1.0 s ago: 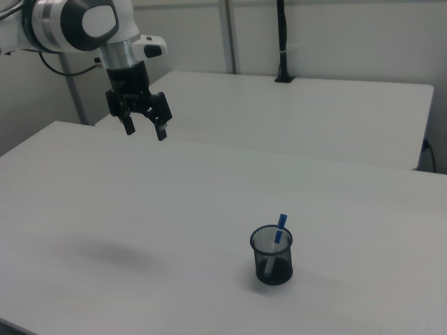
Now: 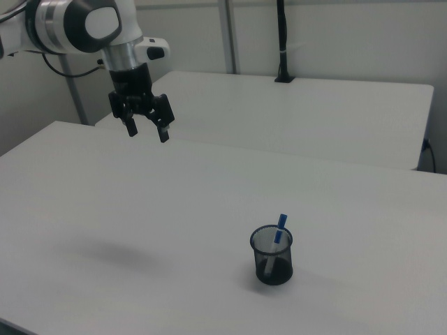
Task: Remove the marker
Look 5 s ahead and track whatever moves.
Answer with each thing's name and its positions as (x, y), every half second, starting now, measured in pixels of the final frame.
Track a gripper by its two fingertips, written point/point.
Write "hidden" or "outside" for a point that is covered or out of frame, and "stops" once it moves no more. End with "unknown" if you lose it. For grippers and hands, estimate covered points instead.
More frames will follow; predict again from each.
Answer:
blue and white marker: (275, 246) (275, 246) (275, 246) (275, 246) (277, 245) (279, 243) (281, 241) (267, 223) (244, 205) (227, 223) (210, 242)
gripper: (165, 140)/(136, 135) (208, 157)/(178, 150) (262, 188)/(230, 180) (288, 214)/(267, 209) (292, 222)/(280, 220) (290, 225)/(282, 223) (290, 222)/(283, 221) (287, 189)/(281, 188) (245, 172)/(239, 171) (203, 201)/(197, 201) (202, 224)/(193, 222)

